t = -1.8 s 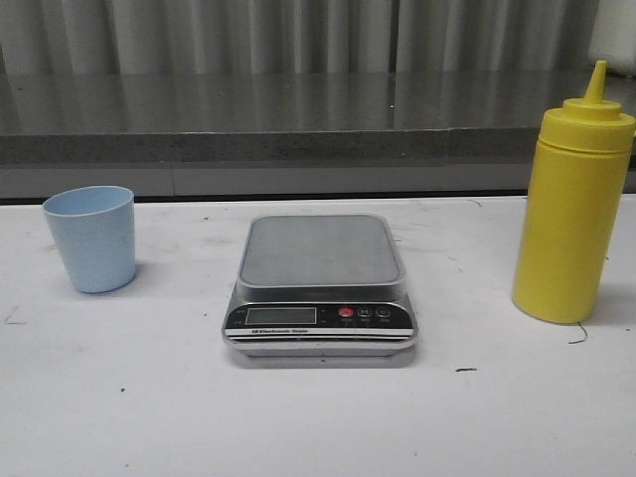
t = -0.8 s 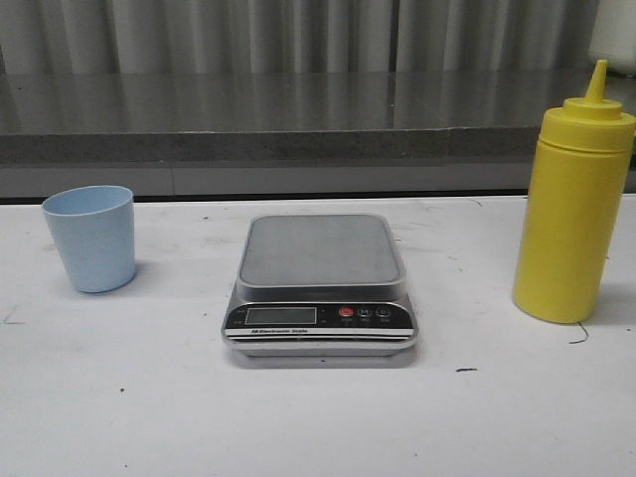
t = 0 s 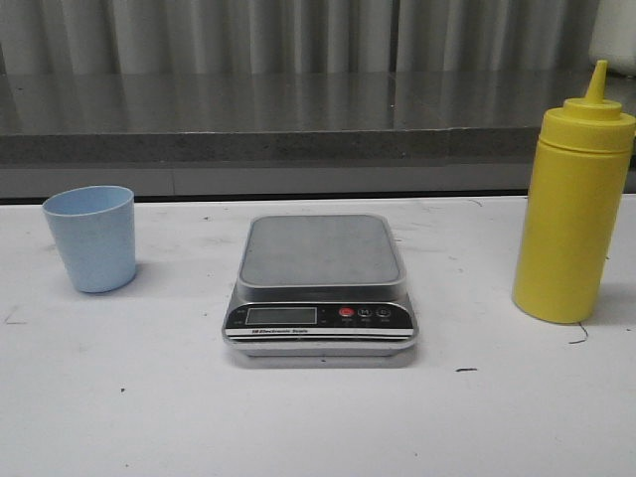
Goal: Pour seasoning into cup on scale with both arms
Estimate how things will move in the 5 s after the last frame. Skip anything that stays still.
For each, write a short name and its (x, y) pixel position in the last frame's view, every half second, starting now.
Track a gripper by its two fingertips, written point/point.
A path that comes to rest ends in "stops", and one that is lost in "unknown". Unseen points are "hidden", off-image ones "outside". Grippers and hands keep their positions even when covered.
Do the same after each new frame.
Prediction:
light blue plastic cup: (92, 238) (92, 238) (92, 238) (92, 238) (92, 238) (92, 238) (98, 220) (175, 165) (265, 160) (301, 181) (309, 195)
robot's left gripper: outside outside outside outside (6, 211)/(69, 218) (54, 261)/(97, 266) (79, 262)/(83, 263) (124, 167)/(127, 167) (251, 182)/(253, 182) (281, 212)/(283, 213) (286, 217)/(299, 219)

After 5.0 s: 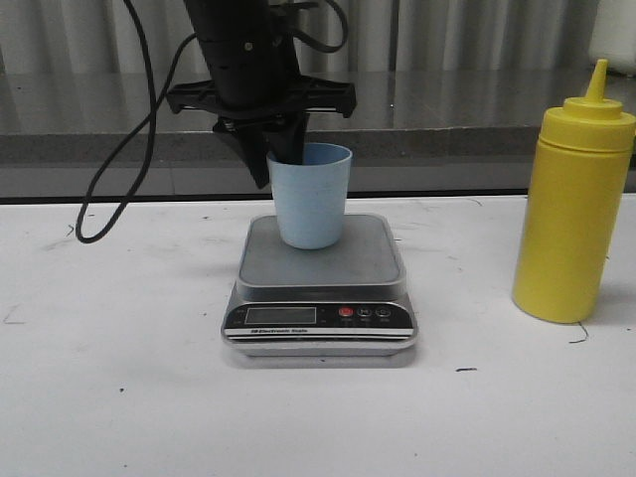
robot's left gripper: (286, 217)/(298, 218) (273, 180)/(313, 184) (148, 62)/(190, 66) outside outside stops
robot's right gripper: outside outside outside outside outside outside outside outside (616, 323)/outside (568, 308)/outside (557, 306)/(616, 304)

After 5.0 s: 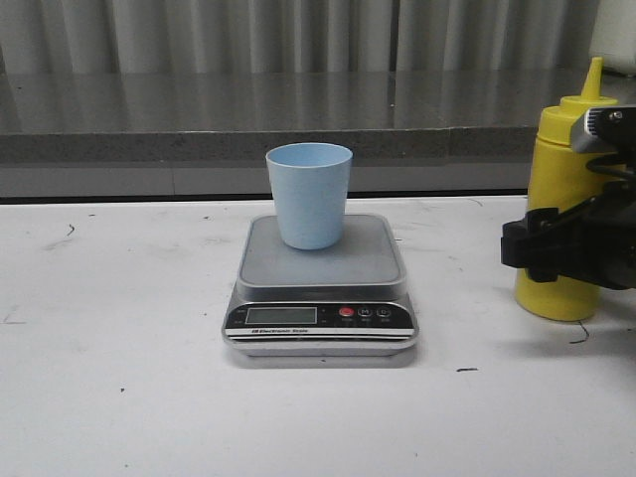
yellow squeeze bottle: (570, 204) (581, 127) (509, 69) (466, 65) (459, 70) (459, 61) (484, 44) (542, 24) (601, 93) (584, 129) (567, 156)
robot's right gripper: (557, 306)/(616, 304) (566, 251)/(626, 239) (531, 181)/(566, 142) (514, 187)/(510, 136) (518, 170)/(501, 121) (518, 162)/(501, 113) (506, 184)/(514, 133) (559, 110)/(611, 80) (589, 216)/outside (565, 241)/(620, 231) (552, 262)/(604, 257)

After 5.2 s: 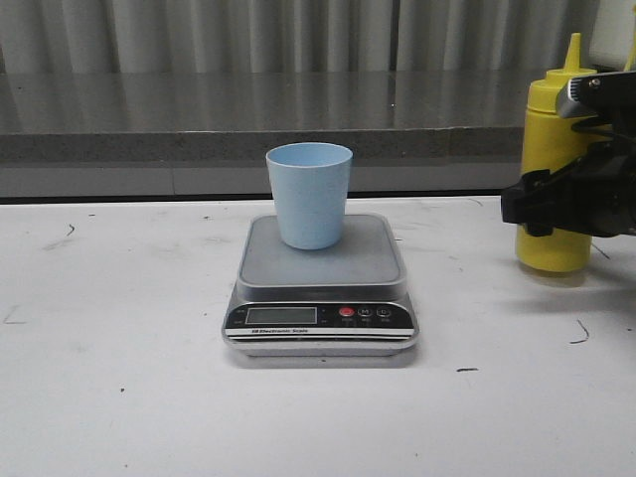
yellow squeeze bottle: (560, 166) (561, 181) (566, 182) (570, 184) stops
robot's right gripper: (550, 261)/(601, 256) (551, 279)/(603, 273) (554, 289)/(617, 283) (619, 320)/outside outside outside outside outside stops

